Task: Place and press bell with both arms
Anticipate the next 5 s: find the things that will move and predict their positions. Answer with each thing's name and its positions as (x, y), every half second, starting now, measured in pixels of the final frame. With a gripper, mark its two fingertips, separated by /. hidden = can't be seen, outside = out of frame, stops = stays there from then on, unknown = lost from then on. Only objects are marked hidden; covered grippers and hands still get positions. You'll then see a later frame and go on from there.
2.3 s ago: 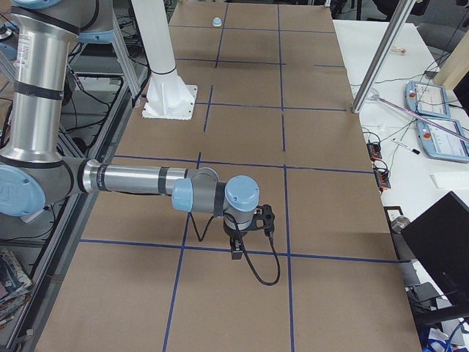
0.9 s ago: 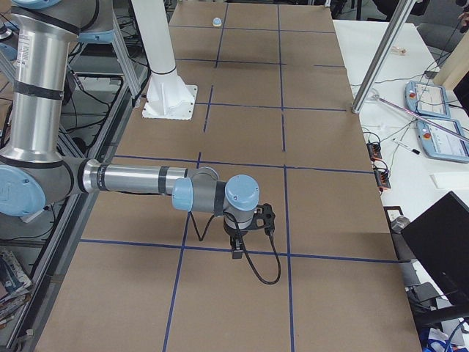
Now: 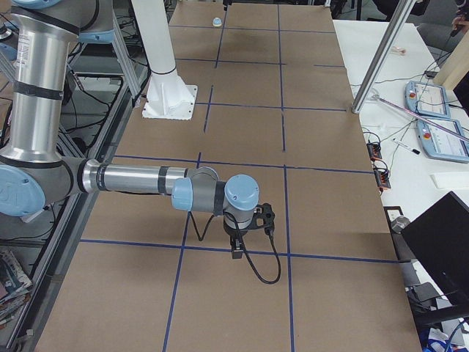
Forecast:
small blue and white bell: (217, 22) (217, 22) (217, 22) (217, 22) (217, 22) (219, 22) (223, 22) (228, 23) (240, 32) (252, 41) (261, 58)
robot's left gripper: (227, 11)/(222, 16) (222, 15)/(217, 20) (220, 21)/(216, 26) (218, 22)/(214, 27) (217, 24)/(213, 29) (216, 25)/(212, 30) (217, 28)/(214, 31) (227, 26)/(225, 29) (238, 31)/(237, 33) (250, 41)/(249, 44) (253, 59)/(255, 63)

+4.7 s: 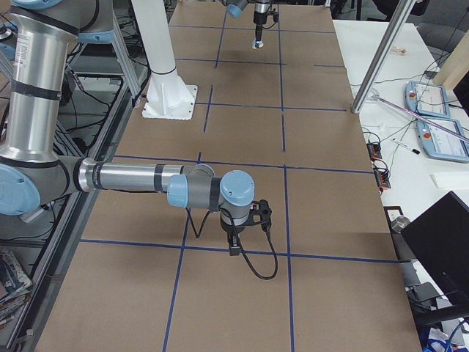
small blue and white bell: (257, 45) (264, 68) (271, 87) (277, 96) (284, 104) (284, 104) (284, 104) hidden hidden hidden hidden
robot's left gripper: (254, 48)/(254, 51) (254, 68)/(256, 73) (271, 91)/(275, 97) (282, 101)/(286, 107) (281, 99)/(287, 108) (281, 90)/(287, 100) (275, 59)/(276, 69) (263, 25)/(260, 33) outside/(253, 5) outside outside
robot's right gripper: (230, 224)/(233, 250) (230, 225)/(232, 250) (230, 226)/(232, 251) (230, 226)/(232, 252) (230, 226)/(232, 252) (233, 223)/(236, 249) (241, 213)/(247, 237) (257, 189)/(266, 209) (266, 153)/(273, 170) (267, 118)/(271, 132) (271, 104)/(273, 112)

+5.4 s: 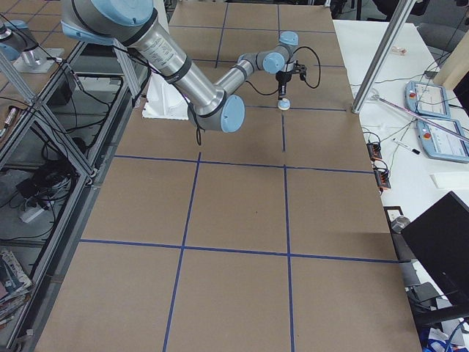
robot's right gripper: (280, 100)/(280, 100) (284, 100)/(284, 100) (284, 98)/(284, 98) (284, 100)/(284, 100) (283, 101)/(283, 101) (285, 97)/(285, 97) (291, 92)/(291, 94) (294, 100)/(296, 110) (293, 133)/(300, 147) (280, 178)/(289, 198) (248, 212)/(252, 237)

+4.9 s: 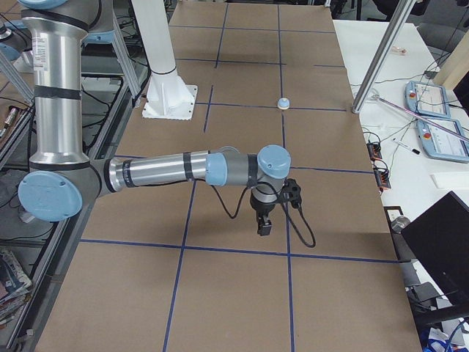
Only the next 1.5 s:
robot's right gripper: (256, 207)/(261, 231) (242, 216)/(244, 241) stops

